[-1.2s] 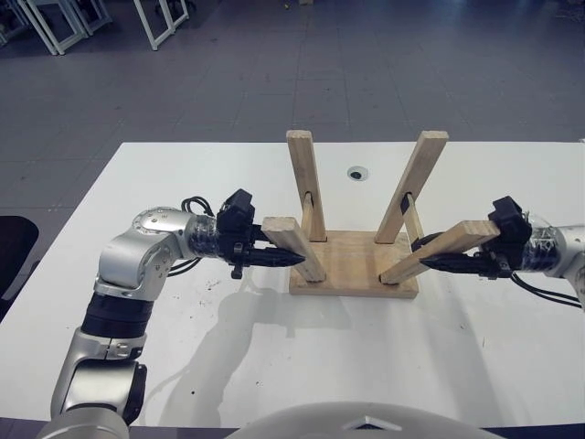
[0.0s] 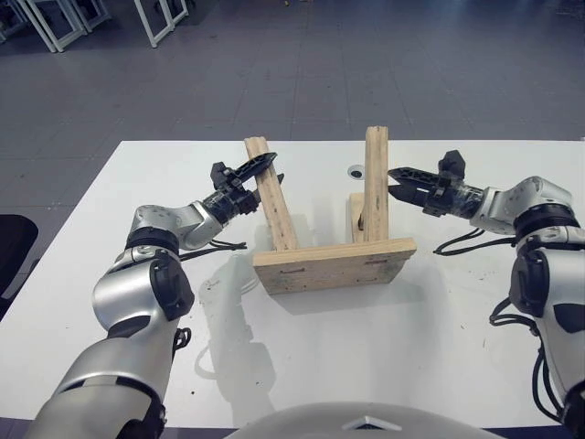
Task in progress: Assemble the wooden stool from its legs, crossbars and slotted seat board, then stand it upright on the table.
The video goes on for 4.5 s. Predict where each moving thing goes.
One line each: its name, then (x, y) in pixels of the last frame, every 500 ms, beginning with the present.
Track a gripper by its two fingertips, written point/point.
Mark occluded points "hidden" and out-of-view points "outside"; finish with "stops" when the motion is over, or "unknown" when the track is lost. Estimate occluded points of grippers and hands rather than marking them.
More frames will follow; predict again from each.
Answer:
wooden stool: (329, 230) (326, 230) (326, 230) (326, 230) (326, 232) (333, 217) (321, 152) (332, 144) stops
left gripper: (277, 154)/(283, 174) (206, 119)/(216, 141) (239, 252)/(229, 241) (271, 292)/(257, 264) (281, 285)/(274, 267) (268, 231)/(262, 233) (251, 115)/(249, 129) (273, 100)/(272, 129) (242, 113)/(232, 137) (196, 126)/(175, 139)
right gripper: (388, 172)/(388, 188) (417, 186)/(417, 196) (409, 262)/(420, 244) (391, 279)/(403, 252) (379, 277)/(386, 258) (410, 234)/(414, 236) (391, 126)/(392, 138) (392, 100)/(385, 131) (412, 129)/(418, 152) (435, 166)/(460, 174)

